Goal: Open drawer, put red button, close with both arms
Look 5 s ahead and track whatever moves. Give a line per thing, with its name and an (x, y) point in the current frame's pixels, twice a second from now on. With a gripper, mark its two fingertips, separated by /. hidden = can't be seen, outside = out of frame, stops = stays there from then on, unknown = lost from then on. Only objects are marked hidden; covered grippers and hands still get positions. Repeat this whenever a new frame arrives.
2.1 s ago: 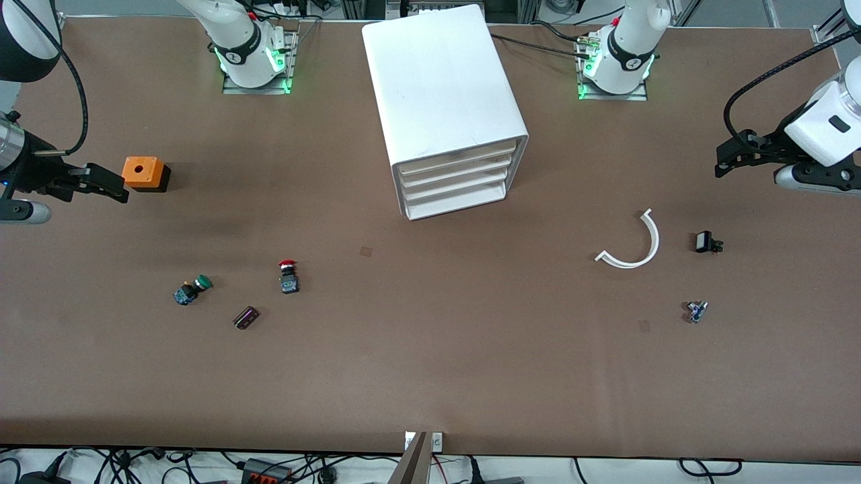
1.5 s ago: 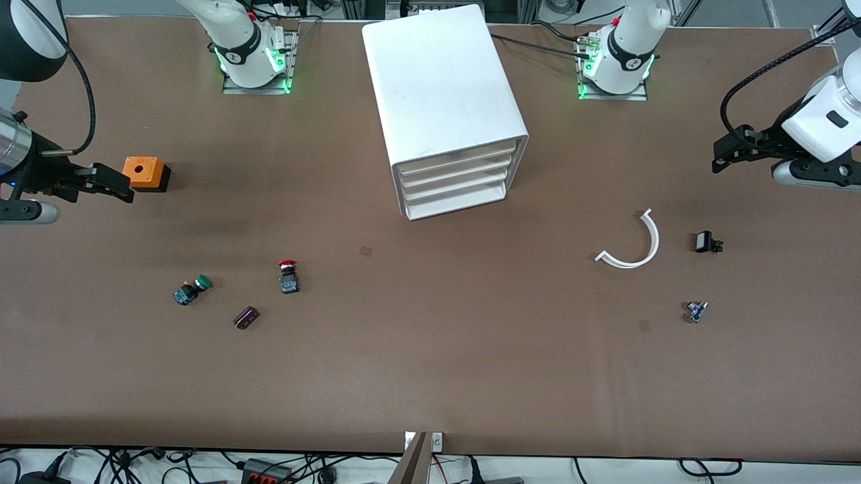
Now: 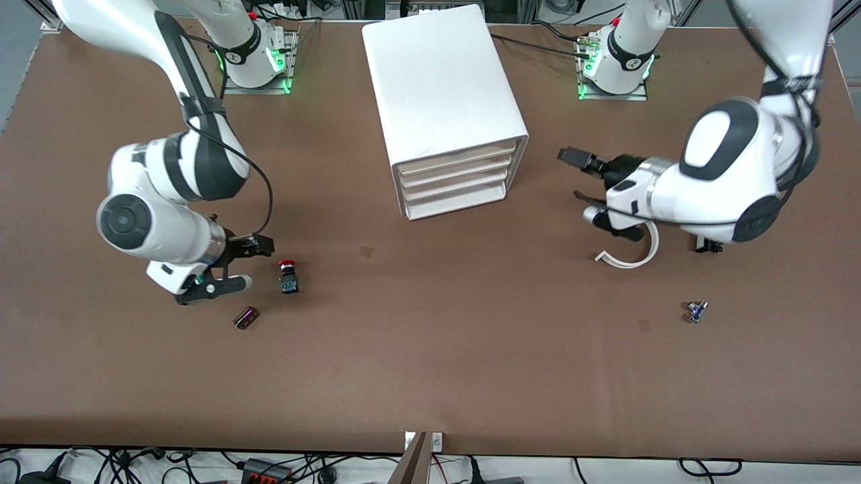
white drawer: (449, 136) (449, 136) (449, 136) (450, 138) (451, 150) (456, 172) (460, 188) stops
robot's left gripper: (562, 153)/(594, 167) (506, 187)/(523, 206) (489, 170)/(500, 188) (481, 161)/(487, 172) (479, 166)/(480, 168) (489, 210)/(491, 214) (502, 214)/(511, 230) (561, 207)/(589, 227) (624, 238)/(666, 256) (642, 263)/(685, 278) (639, 264)/(682, 279)
robot's right gripper: (224, 260)/(264, 252) (260, 283)/(295, 272) (269, 285)/(303, 273) (271, 284)/(303, 273) (280, 281)/(297, 275) (277, 296)/(292, 291) (291, 296)/(309, 288) (374, 248)/(390, 237) (437, 214)/(453, 205) (450, 212)/(466, 205) (454, 209)/(470, 202)

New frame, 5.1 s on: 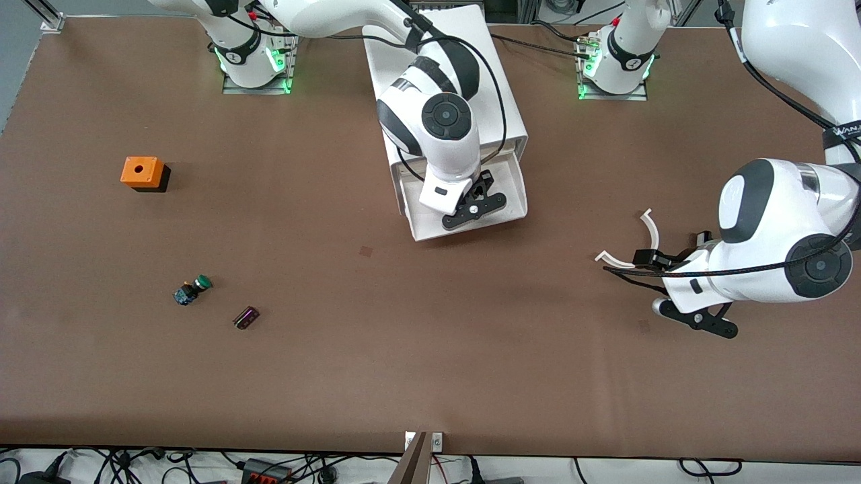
red push button: hidden hidden (461, 204) (461, 204) (461, 204) (459, 196) (455, 178) (452, 167) stops
white drawer: (460, 188) (460, 188) (460, 188) (460, 188) (460, 188) (458, 179) (454, 158) (451, 143) (449, 136) stops
robot's left gripper: (639, 264)/(682, 279) (639, 264)/(682, 279) (637, 264)/(680, 278) (584, 272)/(626, 275) (501, 273)/(539, 270) (467, 243)/(503, 238) (459, 200)/(496, 197) (458, 182)/(495, 180) (476, 203)/(514, 201) (572, 249)/(617, 251) (673, 225)/(726, 233)
robot's right gripper: (454, 208)/(470, 202) (449, 209)/(472, 199) (436, 219)/(475, 204) (330, 264)/(377, 259) (224, 293)/(273, 290) (161, 285)/(211, 287) (73, 256)/(124, 260) (56, 224)/(109, 226) (64, 207)/(117, 208) (73, 190)/(124, 191) (76, 179)/(127, 179)

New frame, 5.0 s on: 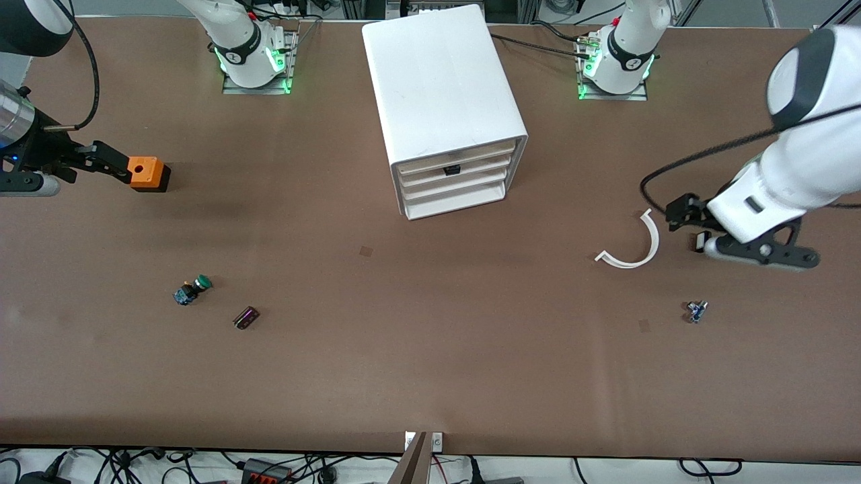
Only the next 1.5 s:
robot's left gripper: (672, 226)/(725, 234) (720, 175)/(776, 179) (709, 180)/(764, 185) (707, 182)/(763, 187)

